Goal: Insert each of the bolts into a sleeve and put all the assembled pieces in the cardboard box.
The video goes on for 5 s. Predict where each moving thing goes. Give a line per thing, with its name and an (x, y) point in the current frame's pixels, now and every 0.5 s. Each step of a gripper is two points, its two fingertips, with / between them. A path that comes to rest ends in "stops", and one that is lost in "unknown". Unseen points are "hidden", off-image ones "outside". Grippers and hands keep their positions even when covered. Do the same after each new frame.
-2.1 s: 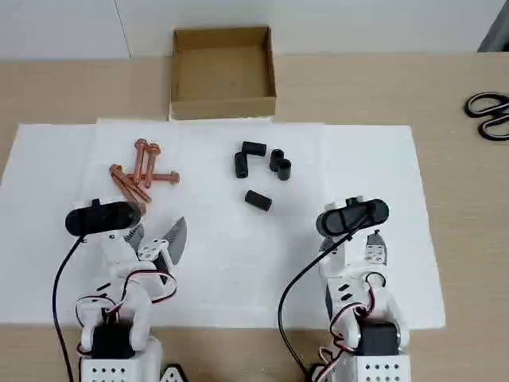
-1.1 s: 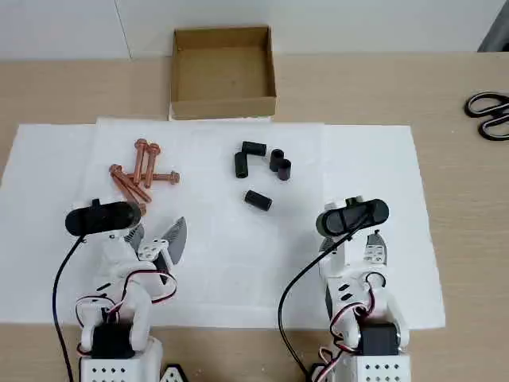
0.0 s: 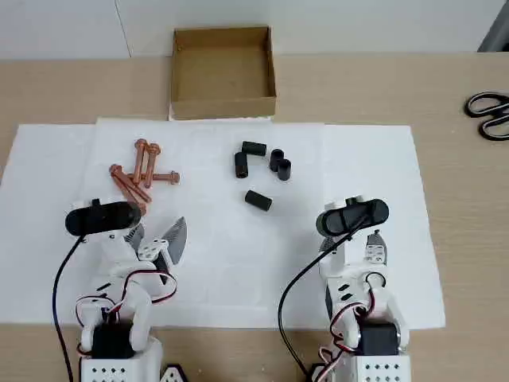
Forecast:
black sleeve: (258, 201) (258, 201) (258, 201) (258, 201) (258, 201) (256, 203) (262, 201) (270, 202) (289, 206) (309, 210) (309, 210)
left gripper: (142, 224)/(184, 216) (100, 219)/(147, 208) (76, 211)/(130, 203) (72, 210)/(125, 200) (64, 221)/(113, 206) stops
right gripper: (328, 234)/(377, 231) (356, 220)/(417, 215) (342, 203)/(398, 189) (277, 184)/(319, 169) (249, 196)/(283, 181) (247, 206)/(269, 194) (253, 203)/(269, 194) (260, 203)/(277, 196) (280, 206)/(297, 199) (299, 208)/(317, 203) (299, 208)/(317, 203)

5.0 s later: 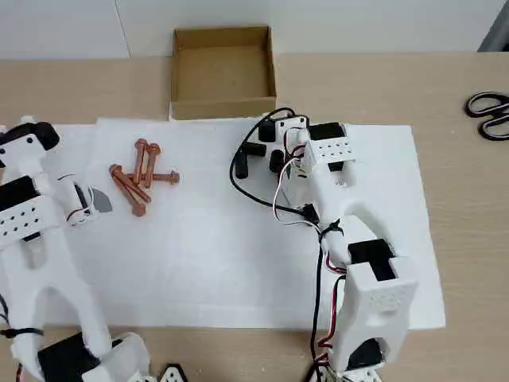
copper bolt: (139, 162) (139, 162) (139, 162) (139, 162) (139, 162) (138, 162) hidden hidden hidden hidden (165, 208)
copper bolt: (151, 166) (151, 166) (151, 166) (151, 166) (150, 166) (146, 166) (145, 166) (144, 166) (147, 164) (154, 161) (183, 138)
left gripper: (63, 224)/(112, 209) (63, 224)/(112, 209) (67, 221)/(116, 207) (90, 200)/(137, 191) (109, 169)/(152, 161) (116, 163)/(155, 157) (124, 161)/(153, 157) (132, 160)/(151, 158) (139, 159)/(153, 158) (144, 158)/(161, 157) (152, 182)/(169, 182)

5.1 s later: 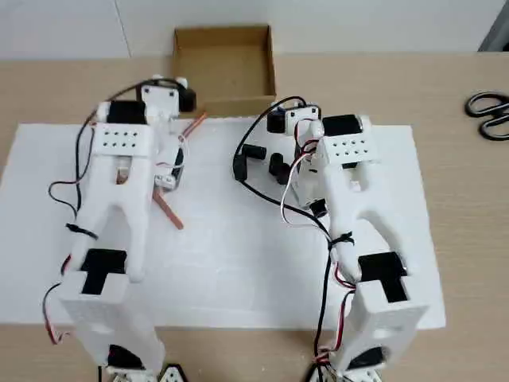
black sleeve: (315, 204) (315, 204) (315, 204) (315, 204) (324, 197) (335, 188) (342, 182) hidden (310, 207) (308, 209) (304, 211)
copper bolt: (165, 208) (165, 208) (165, 208) (166, 210) (170, 184) (175, 151) (181, 129) (206, 124) (245, 126) (274, 144) (292, 165)
left gripper: (154, 189)/(171, 189) (145, 199)/(173, 197) (149, 204)/(175, 201) (158, 203)/(172, 202) (163, 177)/(177, 177) (166, 145)/(183, 145) (172, 125)/(191, 125) (197, 121)/(217, 122) (237, 122)/(256, 124) (266, 140)/(285, 141) (284, 161)/(303, 163)
right gripper: (305, 206)/(323, 198) (305, 206)/(323, 198) (305, 206)/(323, 198) (305, 206)/(323, 198) (313, 199)/(333, 191) (323, 191)/(346, 183) (328, 182)/(352, 175) (315, 188)/(340, 182) (297, 206)/(321, 200) (295, 210)/(319, 202) (292, 216)/(315, 206)

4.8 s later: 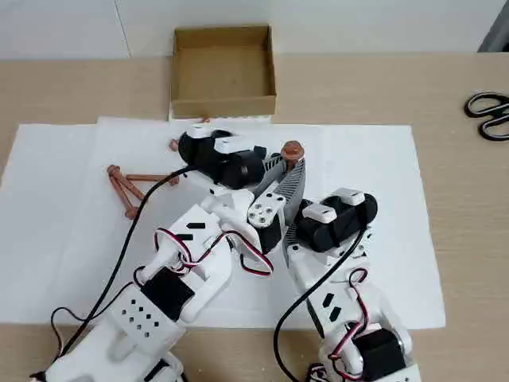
black sleeve: (305, 210) (302, 212) (298, 214) (298, 215) (299, 216) (300, 216) hidden hidden hidden hidden (258, 91)
copper bolt: (292, 161) (292, 170) (292, 180) (294, 190) (296, 201) (298, 209) hidden hidden hidden hidden hidden
left gripper: (284, 157)/(303, 159) (284, 167)/(303, 169) (284, 178)/(302, 179) (237, 178)/(267, 179) (178, 176)/(222, 175) (126, 180)/(180, 176) (99, 207)/(148, 193) (84, 223)/(130, 204) (84, 224)/(132, 205) stops
right gripper: (293, 215)/(317, 205) (290, 217)/(313, 207) (287, 218)/(309, 209) (287, 217)/(309, 209) (287, 214)/(310, 208) (285, 194)/(309, 189) (276, 102)/(298, 97) (263, 50)/(285, 45) (246, 58)/(271, 52) (233, 53)/(266, 46) (257, 44)/(299, 35)

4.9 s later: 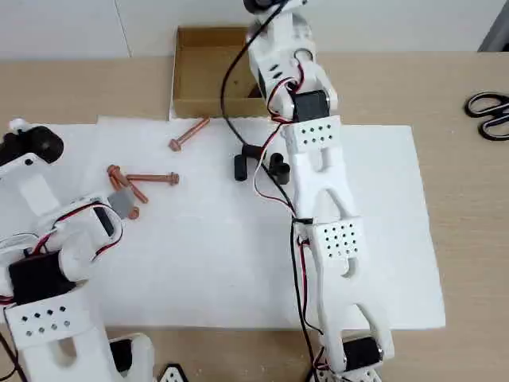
black sleeve: (283, 174) (283, 174) (283, 174) (283, 174) (283, 174) (283, 174) (281, 183) (280, 193) (279, 195) (278, 195) (283, 193)
left gripper: (84, 224)/(133, 205) (91, 236)/(138, 213) (91, 237)/(139, 213) (92, 238)/(139, 214) (92, 239)/(140, 215) (92, 240)/(141, 216) (92, 240)/(141, 216) (92, 240)/(141, 216) (92, 240)/(141, 216) (92, 240)/(141, 216) (92, 232)/(141, 211)
right gripper: (251, 35)/(293, 25) (278, 81)/(323, 75) (292, 96)/(334, 89) (300, 113)/(341, 105) (287, 140)/(325, 131) (274, 167)/(310, 156) (271, 174)/(307, 164) (269, 181)/(304, 171) (267, 187)/(300, 179) (266, 193)/(291, 187) (272, 193)/(292, 188)

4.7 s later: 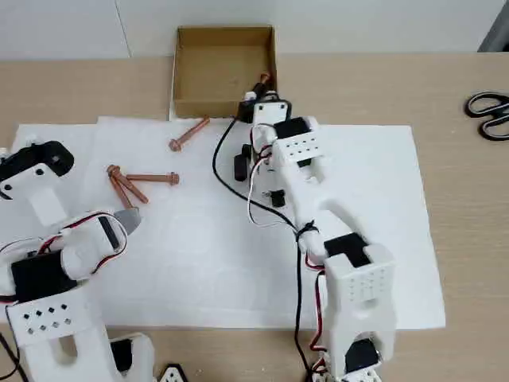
black sleeve: (278, 195) (286, 192) (295, 188) (303, 185) (311, 184) (313, 184) (313, 184) (313, 184) (313, 184) (314, 155) hidden
copper bolt: (189, 135) (189, 135) (189, 135) (189, 135) (189, 135) (189, 135) hidden hidden (227, 141) stops
copper bolt: (154, 177) (154, 177) (154, 177) (154, 177) (154, 177) (154, 177) hidden hidden hidden (148, 163) (133, 156)
left gripper: (92, 240)/(141, 216) (92, 226)/(140, 209) (92, 213)/(140, 201) (100, 195)/(144, 196) (134, 166)/(158, 196) (142, 168)/(156, 186) (147, 168)/(158, 183) (157, 174)/(166, 189) (157, 170)/(167, 185) (146, 154)/(161, 166) (126, 149)/(146, 157)
right gripper: (266, 195)/(287, 190) (275, 191)/(295, 186) (283, 188)/(303, 182) (292, 184)/(311, 179) (301, 184)/(319, 177) (302, 183)/(321, 177) (302, 183)/(321, 177) (302, 183)/(321, 177) (302, 183)/(321, 177) (301, 158)/(323, 151) (319, 170)/(344, 163)

